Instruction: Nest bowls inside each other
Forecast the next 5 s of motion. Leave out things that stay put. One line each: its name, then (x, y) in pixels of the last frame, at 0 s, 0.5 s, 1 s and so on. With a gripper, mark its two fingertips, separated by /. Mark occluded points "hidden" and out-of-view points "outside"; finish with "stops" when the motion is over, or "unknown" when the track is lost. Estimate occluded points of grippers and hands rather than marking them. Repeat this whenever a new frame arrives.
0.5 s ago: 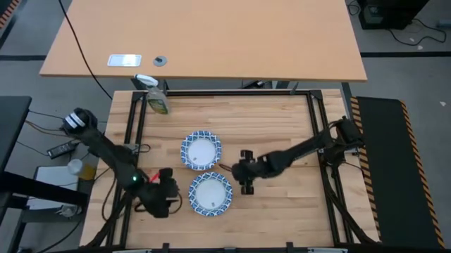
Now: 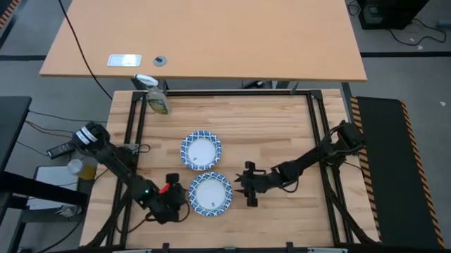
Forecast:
blue patterned paper bowl: (210, 194) (210, 194) (211, 193) (210, 190) (201, 171) (201, 153) (200, 150) (201, 150) stops
robot's left gripper: (187, 191)/(187, 201) (190, 191)/(191, 201) (196, 194)/(196, 204) (196, 187)/(196, 197) (186, 166)/(188, 176) (182, 148)/(184, 157) (178, 144)/(180, 153) (180, 146)/(181, 155) (189, 146)/(190, 155) (189, 146)/(191, 155) (187, 141)/(187, 148)
robot's right gripper: (234, 190)/(234, 181) (231, 192)/(231, 184) (227, 198)/(227, 189) (223, 189)/(223, 181) (214, 171)/(215, 163) (217, 152)/(219, 145) (228, 142)/(231, 135) (206, 153)/(207, 145) (207, 152)/(208, 145) (223, 137)/(225, 129) (257, 128)/(259, 122)

